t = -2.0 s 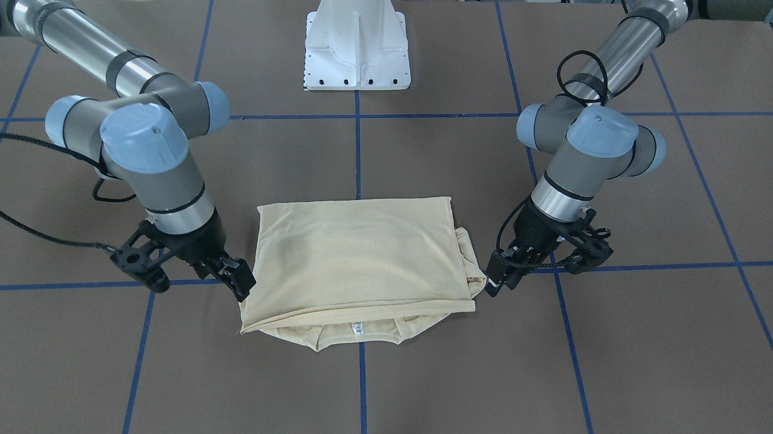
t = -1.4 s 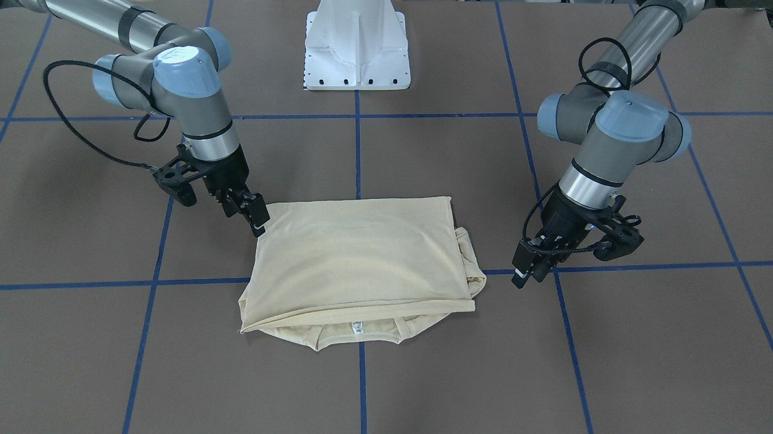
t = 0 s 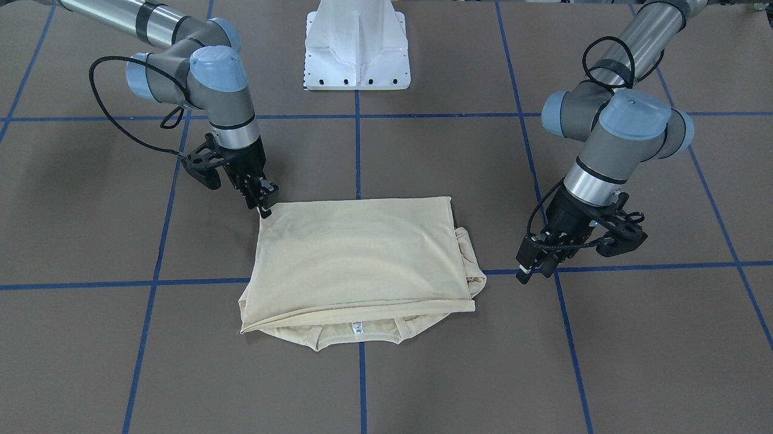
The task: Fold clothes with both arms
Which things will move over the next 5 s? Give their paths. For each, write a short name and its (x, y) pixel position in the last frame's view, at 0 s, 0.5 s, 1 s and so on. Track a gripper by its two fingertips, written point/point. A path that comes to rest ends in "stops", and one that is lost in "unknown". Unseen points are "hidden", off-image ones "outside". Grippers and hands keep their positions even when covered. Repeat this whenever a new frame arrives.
cream T-shirt: (360, 269) (360, 269) (335, 229) (306, 184) (287, 154) (287, 154) (287, 154) (287, 154) (296, 159) (308, 167) (322, 178)
robot's left gripper: (537, 280)/(515, 286) (537, 280)/(516, 286) (524, 267)/(499, 271) (449, 188)/(419, 182) (420, 144)/(386, 142) (419, 146)/(389, 148) (404, 156)/(378, 158) (398, 154)/(376, 156) (393, 153)/(378, 154) (388, 157)/(387, 157) (414, 211)/(413, 211)
robot's right gripper: (267, 219)/(251, 208) (260, 212)/(260, 211) (241, 163)/(241, 163) (252, 92)/(252, 92) (248, 64)/(243, 63) (244, 55)/(216, 44) (253, 111)/(225, 100) (269, 131)/(238, 118) (271, 133)/(239, 120) (267, 140)/(236, 125) (264, 147)/(233, 132)

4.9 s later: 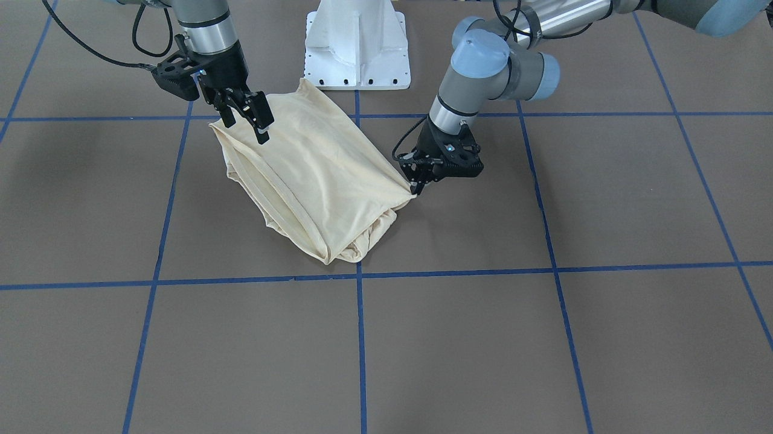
cream T-shirt: (318, 172) (342, 203) (359, 224) (359, 224) (359, 224) (359, 224) (359, 224) (358, 222) stops
robot's left gripper: (410, 195)/(409, 195) (421, 289)/(420, 289) (434, 316)/(418, 317) (444, 317)/(422, 318) (455, 308)/(433, 308) (473, 291)/(451, 290) (473, 290)/(452, 288) (474, 287)/(452, 285) (476, 215)/(460, 217) (422, 149)/(410, 154) (412, 130)/(400, 134)
robot's right gripper: (264, 146)/(233, 130) (272, 152)/(240, 136) (300, 149)/(269, 134) (317, 140)/(293, 122) (323, 149)/(307, 129) (323, 156)/(311, 137) (321, 151)/(316, 143) (319, 145)/(318, 143) (314, 137)/(313, 136) stops

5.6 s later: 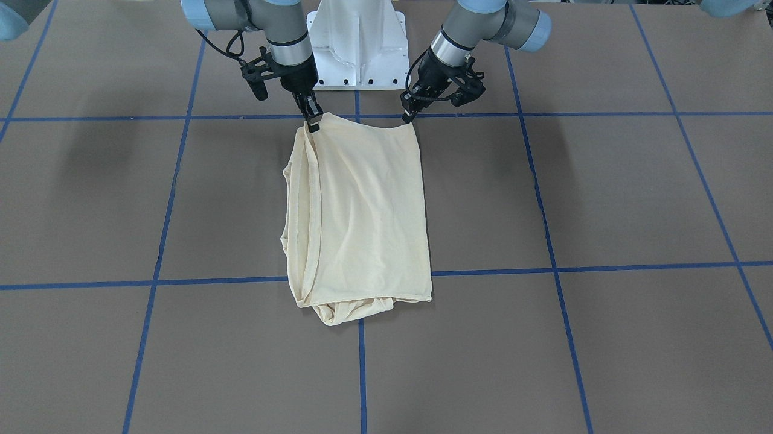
cream T-shirt: (358, 217) (358, 209) (358, 202) (363, 221) (366, 236) (368, 242) (368, 246) (369, 248) (373, 253) stops
robot's left gripper: (403, 128)/(403, 128) (396, 99)/(396, 99) (393, 119)/(393, 119) (415, 210)/(415, 210) (426, 251)/(426, 251) (433, 271)/(432, 271) (436, 275)/(435, 275) (431, 275)/(430, 275) (448, 290)/(448, 290) (465, 292)/(453, 298) (496, 288)/(482, 293)
robot's right gripper: (313, 134)/(312, 133) (308, 126)/(307, 124) (296, 151)/(296, 150) (317, 237)/(316, 235) (319, 265)/(318, 263) (320, 274)/(318, 272) (322, 282)/(320, 279) (328, 293)/(318, 277) (317, 305)/(307, 288) (330, 294)/(318, 276) (355, 260)/(348, 252)

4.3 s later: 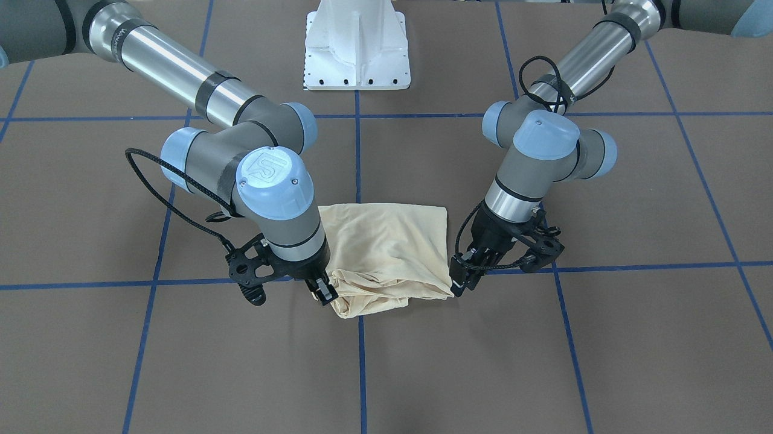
robot's left gripper: (462, 293)/(452, 298) (485, 290)/(471, 296) (505, 285)/(490, 291) (511, 282)/(497, 287) (522, 281)/(508, 285) (570, 267)/(553, 267) (665, 253)/(645, 249) (744, 225)/(724, 219) (769, 195)/(752, 191) outside/(747, 179) outside/(744, 178)
robot's right gripper: (323, 302)/(312, 283) (352, 269)/(339, 254) (347, 263)/(347, 263) (326, 305)/(326, 305) (266, 357)/(266, 357) (152, 362)/(152, 362) (0, 341)/(0, 341) outside outside outside outside

